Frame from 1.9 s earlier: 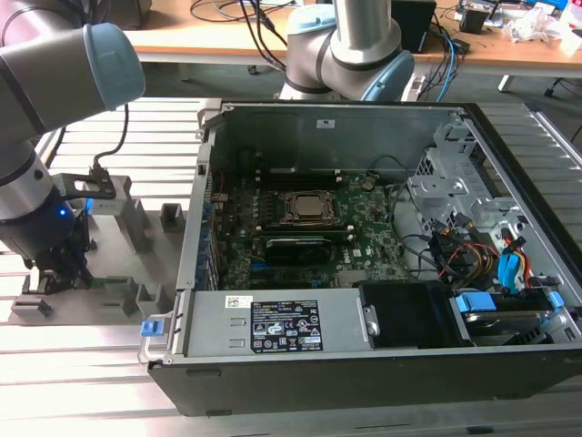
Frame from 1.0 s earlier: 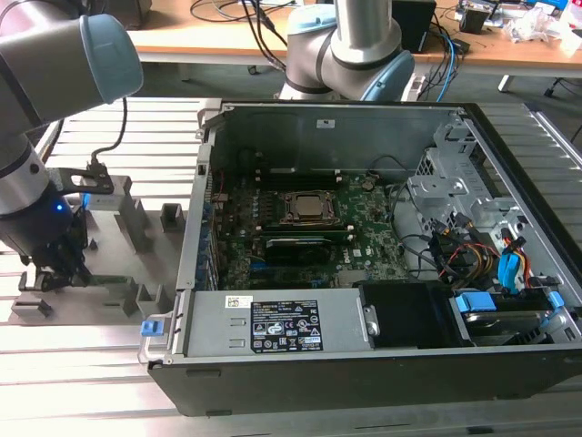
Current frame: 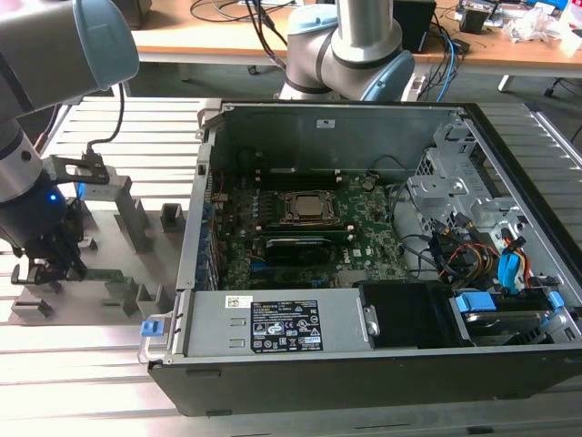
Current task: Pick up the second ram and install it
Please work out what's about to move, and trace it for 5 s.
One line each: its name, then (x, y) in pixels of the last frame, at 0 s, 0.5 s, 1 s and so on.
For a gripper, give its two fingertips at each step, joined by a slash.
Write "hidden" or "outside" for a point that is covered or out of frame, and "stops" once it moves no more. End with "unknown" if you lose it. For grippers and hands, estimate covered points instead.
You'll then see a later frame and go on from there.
green RAM stick: (72, 275) (71, 273) (69, 271) (68, 269) (67, 266) (66, 264) (64, 260) (62, 257) (60, 253) (58, 250) (56, 247)
black robot gripper: (75, 279)/(75, 273) (73, 276)/(74, 271) (72, 274)/(73, 269) (71, 272)/(72, 267) (69, 270)/(70, 264) (67, 267)/(68, 262) (66, 264)/(66, 258) (64, 260)/(65, 255) (61, 257)/(63, 252) (59, 254)/(61, 249) (57, 251)/(58, 246)

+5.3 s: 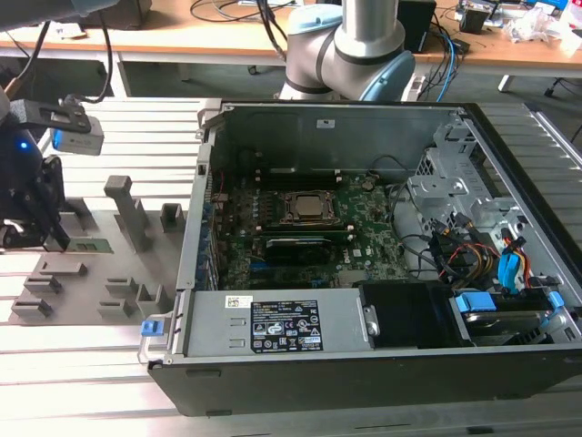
green RAM stick: (55, 245) (51, 239) (48, 234) (44, 228) (41, 223) (36, 216) (32, 209) (27, 202) (22, 195) (15, 185) (7, 174)
black robot gripper: (55, 249)/(57, 244) (52, 244)/(54, 239) (48, 239)/(50, 233) (44, 233)/(46, 228) (41, 228)/(42, 222) (36, 222)/(38, 216) (32, 215)/(34, 209) (27, 207)/(29, 202) (22, 199)/(23, 194) (15, 190)/(17, 185) (8, 179)/(10, 174)

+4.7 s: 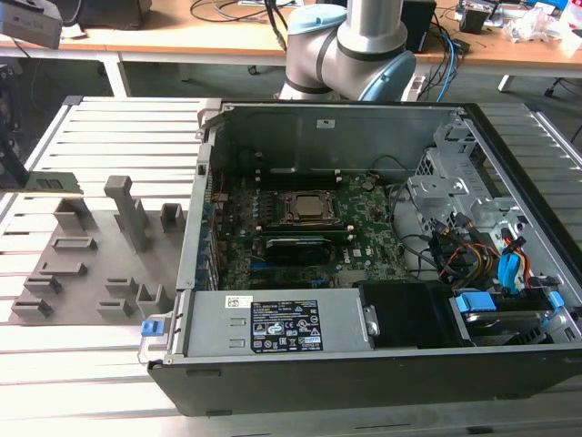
green RAM stick: (13, 181) (9, 171) (26, 171) (60, 171) (98, 171) (132, 171) (152, 171) (171, 171) (191, 170) (221, 170) (253, 170)
black robot gripper: (13, 187)/(15, 181) (10, 177)/(12, 171) (27, 177)/(28, 171) (62, 177)/(64, 171) (101, 177)/(102, 171) (135, 177)/(136, 171) (155, 177)/(156, 171) (175, 177)/(176, 171) (195, 177)/(196, 171) (225, 176)/(226, 171) (258, 176)/(259, 171)

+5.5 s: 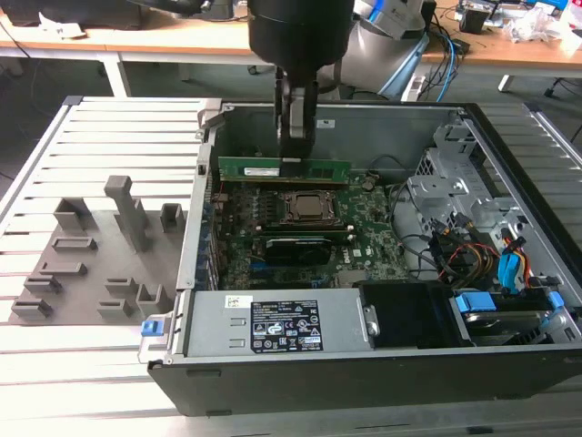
green RAM stick: (285, 170) (316, 170) (346, 170) (377, 169) (415, 169) (436, 168) (418, 167) (398, 166) (377, 165) (368, 162) (362, 158)
black robot gripper: (291, 176)/(291, 170) (323, 175)/(322, 170) (354, 175)/(353, 170) (386, 175)/(385, 169) (424, 174)/(423, 169) (445, 173)/(444, 168) (426, 172)/(425, 167) (406, 171)/(405, 166) (385, 170)/(384, 165) (376, 167)/(375, 162) (369, 163)/(368, 158)

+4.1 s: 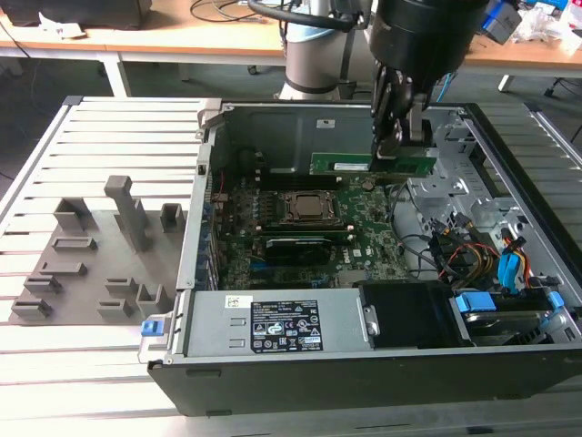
green RAM stick: (373, 165) (367, 161) (361, 158) (355, 154) (352, 157) (350, 162) (347, 165) (347, 166) stops
black robot gripper: (381, 170)/(380, 165) (374, 166)/(373, 161) (368, 162)/(367, 157) (361, 158)/(360, 153) (359, 162)/(358, 157) (356, 166)/(355, 161) (354, 169)/(353, 164) (353, 170)/(352, 165) stops

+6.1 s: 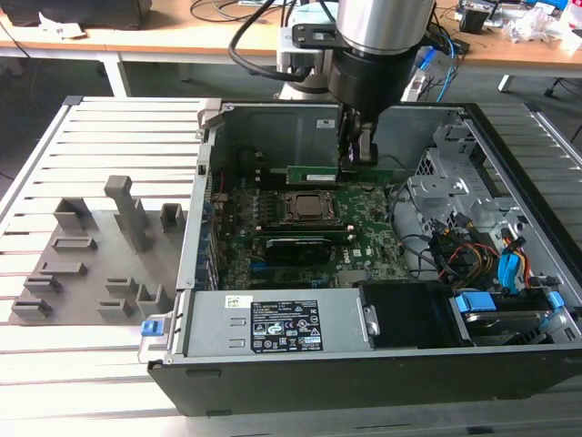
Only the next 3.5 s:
green RAM stick: (339, 177) (338, 179) (336, 182) (335, 187) (335, 189) (334, 192) (333, 195) (332, 198)
black robot gripper: (346, 181)/(346, 176) (345, 183)/(344, 178) (344, 187)/(343, 181) (342, 191)/(341, 186) (341, 194)/(340, 188) (341, 197)/(340, 191) (340, 200)/(339, 194) (339, 202)/(338, 197)

